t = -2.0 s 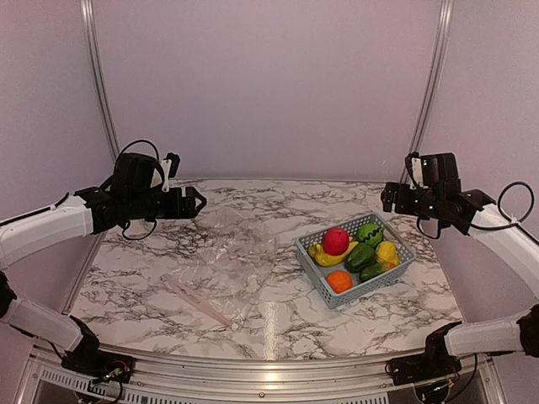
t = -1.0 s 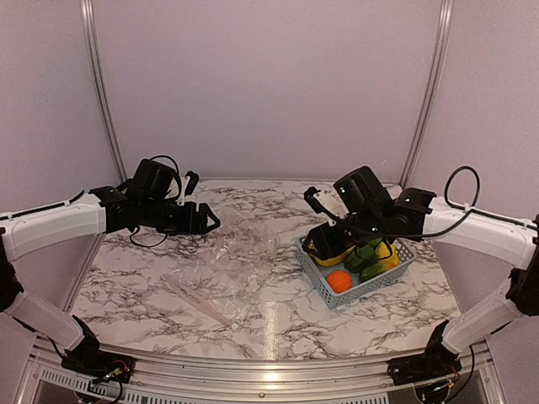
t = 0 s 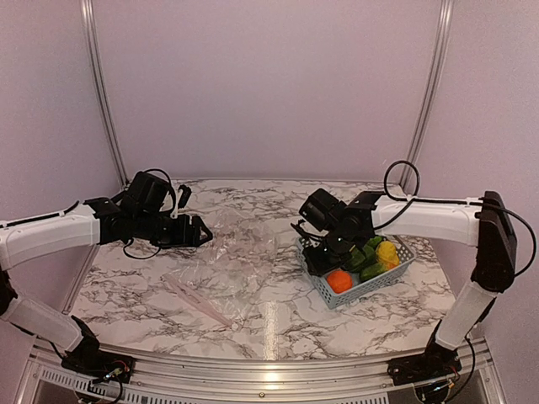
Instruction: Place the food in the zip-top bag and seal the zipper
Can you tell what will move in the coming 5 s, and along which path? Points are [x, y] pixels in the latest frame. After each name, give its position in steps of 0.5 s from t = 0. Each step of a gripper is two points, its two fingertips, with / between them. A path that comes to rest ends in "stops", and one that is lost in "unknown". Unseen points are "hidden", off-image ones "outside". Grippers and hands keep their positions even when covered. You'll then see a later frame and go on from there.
gray plastic basket: [356, 260] [336, 258] [339, 260] [339, 260] [339, 259] [342, 256] [346, 251] stops
red apple: hidden [320, 239] [323, 244] [323, 245] [324, 245] [327, 247] [329, 251] stops
small striped watermelon: [370, 236] hidden hidden [339, 225] [339, 224] [339, 224] hidden [319, 227] stops
green bell pepper: [360, 258] [344, 251] hidden [345, 250] [346, 250] [345, 248] stops
yellow bananas: hidden [312, 250] [318, 257] [318, 257] [318, 257] [321, 258] [327, 260] stops
yellow lemon: [386, 252] [364, 241] hidden [360, 234] [360, 234] [354, 231] [344, 226] stops
green-orange mango: [376, 270] [360, 257] [367, 257] [366, 258] [366, 258] [365, 253] [361, 243] stops
round orange: [339, 282] [336, 272] [346, 276] [348, 279] [346, 281] [353, 277] [366, 270] stops
robot's left gripper: [189, 239]/[211, 237] [188, 242]/[210, 240] [189, 245]/[212, 243] [186, 241]/[208, 239] [177, 243]/[199, 240] [171, 249]/[192, 245] [177, 259]/[197, 262] [179, 259]/[194, 281] [188, 272]/[193, 300] [203, 279]/[204, 303] [200, 282]/[199, 308]
robot's right gripper: [310, 272]/[318, 268] [307, 276]/[308, 274] [318, 269]/[329, 256] [295, 242]/[313, 239] [290, 242]/[310, 244] [295, 250]/[305, 250] [309, 266]/[317, 264] [292, 227]/[307, 225] [293, 233]/[309, 230] stops

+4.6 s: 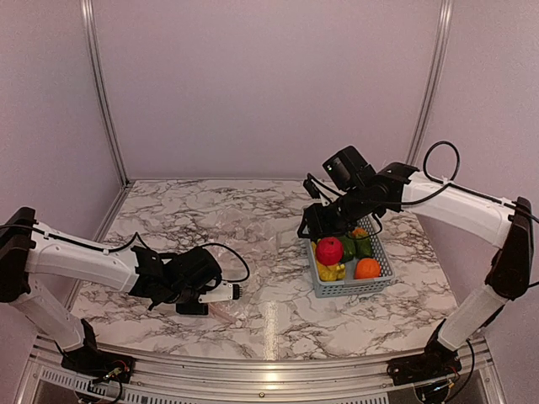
clear zip-top bag: [227, 265] [229, 264] [230, 263] [230, 263] [229, 259] [239, 232] [241, 213] [247, 209] [250, 207] [247, 209] [244, 210]
robot's left gripper: [205, 280]/[205, 305] [197, 283]/[196, 308] [207, 281]/[207, 296] [212, 288]/[212, 301] [219, 281]/[220, 284] [235, 246]/[235, 247] [241, 213]/[242, 213] [244, 201]/[245, 201] [226, 204]/[240, 203] [232, 206]/[234, 205] [229, 202]/[229, 202]
robot's right gripper: [299, 234]/[314, 233] [297, 232]/[312, 232] [299, 233]/[313, 233] [301, 234]/[315, 234] [302, 234]/[316, 235] [293, 210]/[307, 211] [259, 198]/[274, 198] [257, 186]/[263, 186] [257, 187]/[257, 187] [251, 186]/[253, 187] [257, 194]/[260, 194]

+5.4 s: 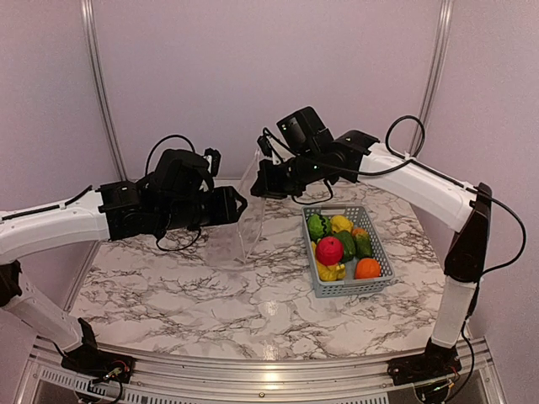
clear zip-top bag: [237, 218] [233, 215] [218, 205] [188, 198] [206, 231] [230, 237] [243, 234] [244, 235] [243, 236] [237, 233] [241, 231]
red apple: [329, 251] [329, 251] [329, 251] [329, 251] [329, 251] [329, 251] [329, 251] [330, 252] [330, 252] [315, 208] [304, 195]
robot's left gripper: [229, 207]/[246, 204] [225, 208]/[227, 208] [206, 194]/[206, 194] [165, 190]/[165, 190] [208, 224]/[208, 224] [232, 239]/[232, 239] [245, 232]/[245, 232] [243, 235]/[244, 235] [242, 234]/[243, 234] [241, 230]/[242, 230] [249, 223]/[251, 223]
robot's right gripper: [251, 193]/[251, 193] [251, 195]/[251, 195] [248, 197]/[255, 198] [281, 159]/[294, 163] [309, 208]/[329, 209] [319, 236]/[346, 234] [329, 238]/[355, 234] [316, 244]/[341, 241] [319, 248]/[338, 245] [309, 207]/[328, 207] [283, 166]/[299, 171]

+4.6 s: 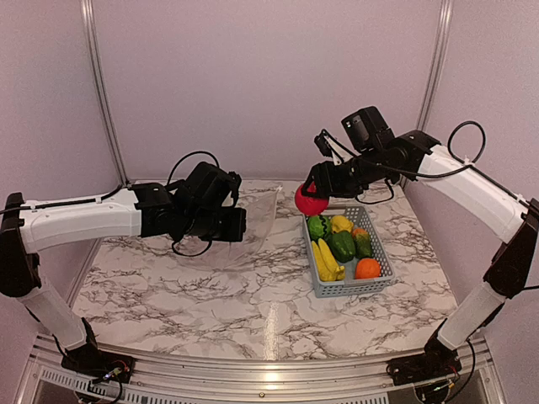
clear zip-top bag: [236, 232] [243, 231] [250, 229] [254, 228] [248, 226] [233, 216] [202, 221] [213, 229] [217, 229] [222, 232] [225, 230]
red apple: [312, 199] [301, 194] [291, 190] [282, 189] [270, 210] [235, 245] [191, 253] [191, 253] [194, 253] [199, 253] [201, 253]
robot's left gripper: [243, 228]/[244, 228] [251, 222]/[252, 222] [261, 208]/[263, 207] [263, 202]/[265, 201] [258, 201]/[260, 200] [223, 190]/[223, 190] [202, 195]/[202, 195] [218, 210]/[219, 210] [234, 204]/[235, 204] [245, 208]/[245, 208] [238, 208]/[244, 207]
robot's right gripper: [303, 192]/[321, 192] [279, 166]/[294, 172] [272, 171]/[286, 177] [277, 182]/[293, 186] [264, 182]/[291, 187] [279, 159]/[306, 165] [319, 171]/[349, 177] [320, 208]/[350, 210] [258, 181]/[282, 188] [252, 196]/[262, 199] [258, 199]/[258, 199]

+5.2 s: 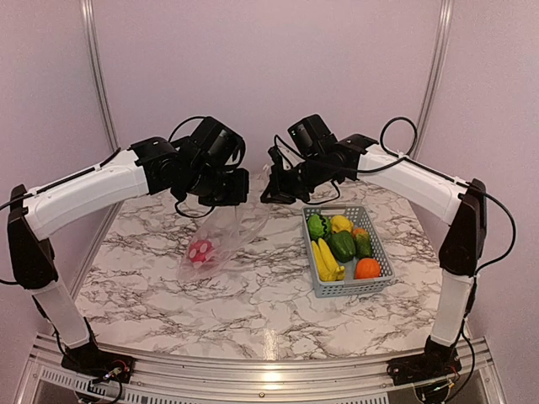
clear zip-top bag: [225, 229] [227, 229] [208, 221] [186, 207] [200, 225] [196, 226] [199, 225] [203, 226] [210, 228] [218, 229] [222, 231]
red apple: [200, 252] [204, 257] [202, 256] [174, 235] [178, 240] [177, 239] [178, 241] [181, 242] [188, 244] [195, 249] [197, 253]
small striped watermelon: [319, 227] [319, 227] [319, 227] [319, 227] [319, 227] [319, 227] [319, 228] [305, 217] [270, 189] [259, 182] [249, 209]
robot's left gripper: [243, 196]/[243, 196] [235, 194]/[236, 194] [204, 188]/[205, 188] [181, 172]/[182, 172] [214, 204]/[214, 204] [207, 208]/[207, 208] [206, 207]/[207, 207] [213, 209]/[213, 209] [231, 207]/[231, 207] [235, 197]/[235, 197] [233, 195]/[233, 195]
robot's right gripper: [261, 200]/[261, 200] [271, 203]/[273, 203] [284, 155]/[298, 163] [328, 196]/[347, 200] [318, 213]/[341, 216] [312, 222]/[334, 223] [307, 223]/[329, 226] [316, 208]/[336, 211] [271, 180]/[288, 186] [249, 179]/[265, 186] [243, 179]/[269, 187]

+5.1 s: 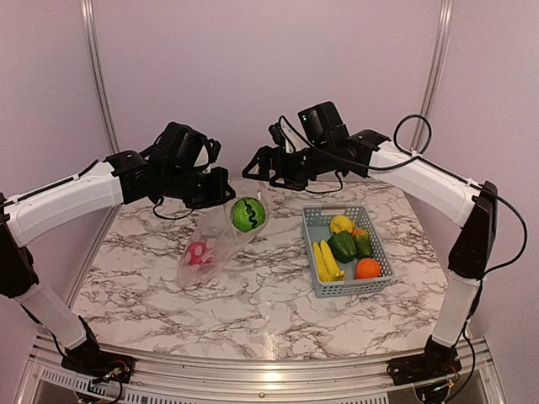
clear zip-top bag: [222, 231] [217, 224] [212, 222] [213, 223] [215, 226] stops
small striped watermelon: [248, 215] [208, 232] stops
green bell pepper: [342, 246] [342, 246] [342, 246] [342, 246] [342, 246] [342, 241] [334, 215] [292, 175] [253, 168] [246, 181] [221, 225]
robot's left gripper: [233, 195]/[234, 195] [228, 193]/[229, 192] [218, 191]/[219, 191] [218, 192]/[218, 192] [217, 201]/[217, 201] [217, 201]/[217, 201] [218, 202]/[218, 202] [224, 197]/[224, 197] [228, 192]/[229, 192] stops
robot's right gripper: [243, 175]/[269, 184] [288, 160]/[315, 169] [334, 214]/[362, 215] [336, 252]/[359, 249] [328, 233]/[352, 228] [334, 242]/[349, 239] [330, 199]/[346, 199] [287, 158]/[301, 161] [249, 158]/[260, 163] [244, 165]/[256, 171] [229, 178]/[256, 184]

